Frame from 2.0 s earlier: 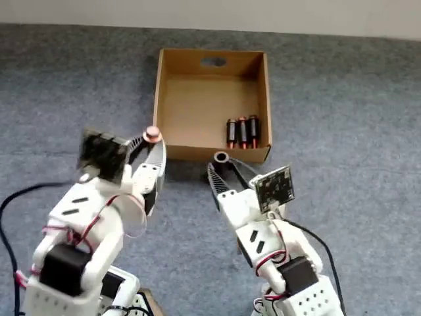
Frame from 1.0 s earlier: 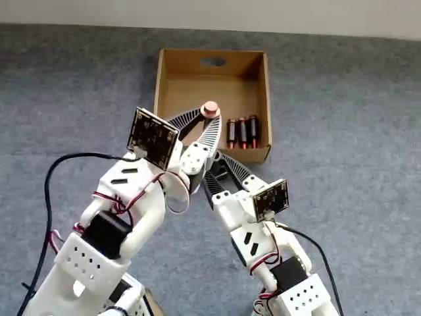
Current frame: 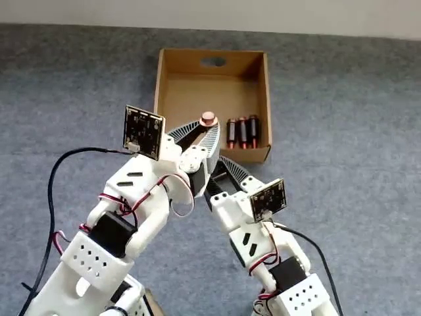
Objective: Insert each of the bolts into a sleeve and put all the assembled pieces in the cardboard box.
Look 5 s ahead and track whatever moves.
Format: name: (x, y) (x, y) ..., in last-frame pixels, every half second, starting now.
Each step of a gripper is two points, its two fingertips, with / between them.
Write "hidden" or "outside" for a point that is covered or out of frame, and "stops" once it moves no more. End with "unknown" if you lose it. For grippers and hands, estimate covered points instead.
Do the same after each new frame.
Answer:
copper-coloured bolt: (209, 122) (207, 147) (208, 158) (210, 165) (213, 172) (222, 159) (222, 142) (223, 124) (222, 114) (214, 131) (217, 134)
black sleeve: (214, 164) hidden hidden (209, 169) (212, 175) (220, 166) hidden hidden hidden hidden hidden
left gripper: (201, 122)/(218, 124) (200, 144)/(216, 147) (179, 144)/(194, 147) (147, 150)/(160, 152) (104, 189)/(112, 189) (105, 196)/(113, 196) stops
right gripper: (204, 166)/(221, 157) (200, 166)/(217, 160) (199, 166)/(217, 159) (199, 167)/(218, 160) (202, 174)/(221, 167) (210, 161)/(230, 155) (213, 139)/(231, 136) (216, 117)/(232, 116) (217, 104)/(231, 104) (209, 123)/(222, 122) (210, 130)/(224, 130)

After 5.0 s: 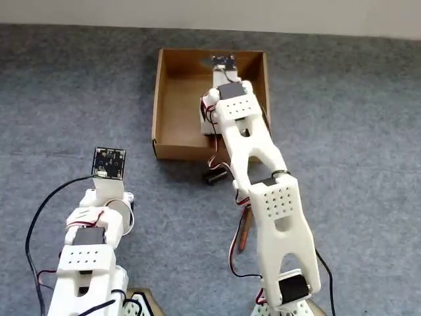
right gripper: (210, 130)/(224, 130) (210, 126)/(229, 126) (225, 104)/(243, 105) (234, 117)/(251, 116) (234, 183)/(251, 179) (225, 205)/(241, 199) (213, 203)/(229, 196) (209, 197)/(225, 190) (209, 192)/(225, 186) (208, 187)/(224, 182) (209, 185)/(225, 180)

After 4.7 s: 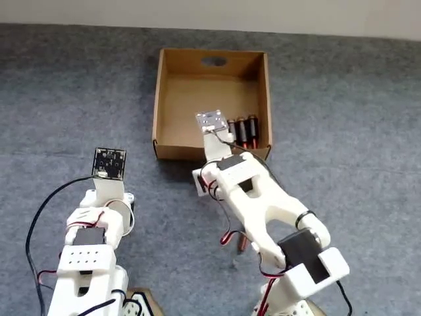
right gripper: (208, 185)/(224, 180) (209, 185)/(226, 180) (211, 185)/(228, 180) (210, 185)/(227, 181) (208, 184)/(226, 182) (206, 184)/(224, 183) (201, 181)/(219, 182) (199, 180)/(217, 181) (204, 180)/(220, 182) (207, 186)/(221, 187) (258, 191)/(272, 191)

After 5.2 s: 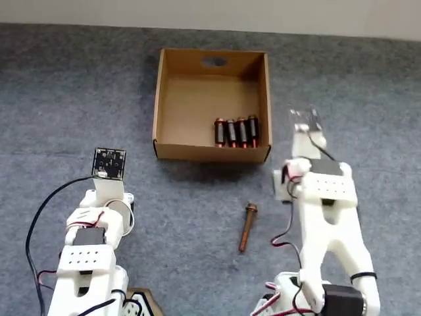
black sleeve: hidden hidden hidden hidden hidden hidden hidden (288, 192) (297, 200) (336, 206) (338, 206)
left gripper: (105, 196)/(113, 196) (105, 196)/(113, 196) (105, 196)/(113, 196) (105, 196)/(113, 196) (105, 196)/(113, 196) (105, 196)/(113, 196) (105, 196)/(113, 196) (104, 197)/(112, 197) (107, 192)/(116, 194) (175, 191)/(188, 199) (211, 202)/(226, 210)
right gripper: (292, 192)/(307, 192) (297, 217)/(311, 214) (306, 221)/(320, 217) (303, 220)/(317, 216) (300, 219)/(314, 214) (284, 215)/(297, 209) (285, 215)/(299, 209) (282, 194)/(297, 192) (287, 199)/(305, 203) (327, 201)/(344, 212) (328, 201)/(345, 212)

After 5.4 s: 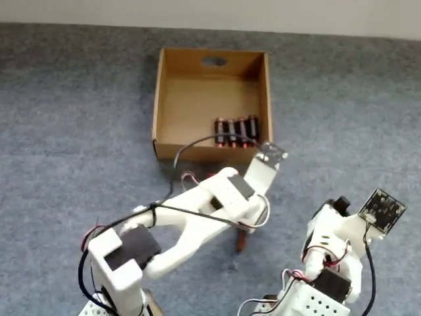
rusty brown bolt: (245, 227) (208, 213) (163, 209) hidden (151, 138) (128, 116) (160, 120) (185, 110) (208, 111) (222, 115) (224, 114)
black sleeve: (339, 206) (338, 206) (333, 203) (294, 186) (233, 160) (219, 149) (219, 149) (221, 147) (227, 146) (232, 145) (232, 145)
left gripper: (239, 211)/(256, 218) (209, 199)/(219, 206) (164, 195)/(174, 201) (148, 184)/(159, 190) (143, 139)/(159, 140) (118, 115)/(138, 113) (151, 119)/(173, 118) (176, 110)/(197, 110) (200, 111)/(220, 113) (213, 116)/(233, 118) (215, 114)/(235, 118)
right gripper: (330, 201)/(347, 213) (328, 200)/(345, 212) (323, 199)/(341, 209) (284, 184)/(302, 186) (223, 162)/(241, 157) (209, 152)/(228, 147) (209, 152)/(228, 147) (210, 151)/(230, 146) (216, 149)/(235, 145) (221, 148)/(240, 143) (222, 148)/(240, 143)

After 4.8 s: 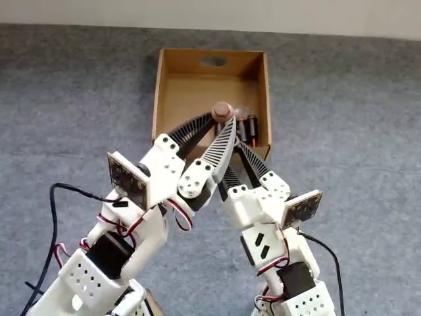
rusty brown bolt: (222, 114) (226, 115) (232, 123) (232, 133) (219, 144) (221, 149) (220, 152) (220, 155) (226, 150) (230, 120) (226, 104)
black sleeve: (232, 145) (233, 145) (234, 145) (231, 146) (220, 151) (220, 154) (220, 156) (220, 159) (226, 155) (230, 124) (225, 103)
left gripper: (214, 115)/(234, 117) (216, 113)/(236, 118) (223, 121)/(241, 127) (224, 131)/(240, 137) (210, 142)/(228, 149) (197, 143)/(217, 153) (141, 138)/(151, 138) (86, 182)/(95, 181) (104, 186)/(112, 186) (108, 188)/(116, 190) (108, 188)/(116, 190)
right gripper: (222, 148)/(240, 143) (222, 148)/(241, 143) (222, 148)/(241, 143) (220, 149)/(239, 144) (209, 152)/(229, 147) (209, 152)/(230, 147) (208, 154)/(229, 149) (209, 158)/(229, 152) (214, 153)/(236, 148) (215, 122)/(240, 117) (215, 103)/(235, 101)

